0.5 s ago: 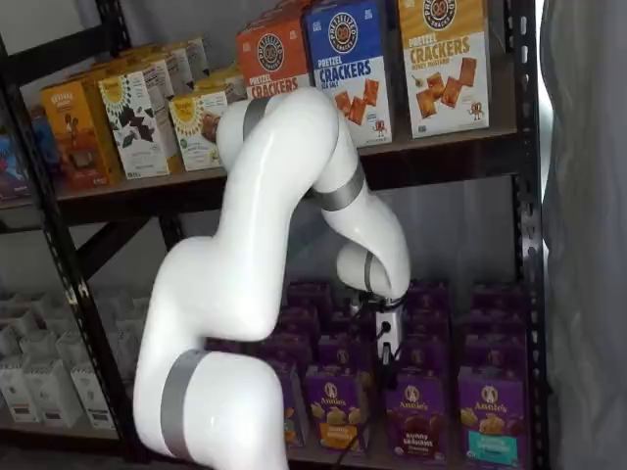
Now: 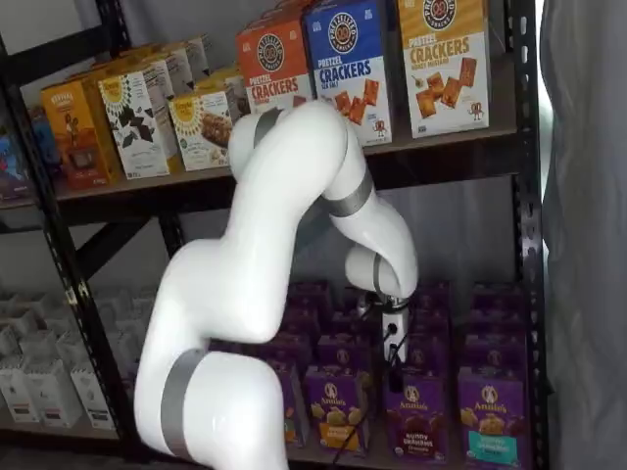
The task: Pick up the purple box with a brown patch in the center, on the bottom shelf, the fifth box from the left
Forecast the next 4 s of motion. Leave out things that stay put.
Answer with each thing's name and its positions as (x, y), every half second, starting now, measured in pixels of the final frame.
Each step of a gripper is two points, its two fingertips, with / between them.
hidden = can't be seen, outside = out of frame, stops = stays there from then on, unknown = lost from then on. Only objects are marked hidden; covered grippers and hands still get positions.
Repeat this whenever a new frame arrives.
gripper: (396, 386)/(400, 356) (403, 391)/(407, 360) (409, 402)/(412, 370) (409, 408)/(412, 376) (409, 406)/(411, 382) (408, 404)/(409, 386) (409, 403)/(410, 387) (410, 401)/(411, 388) (403, 403)/(405, 390)

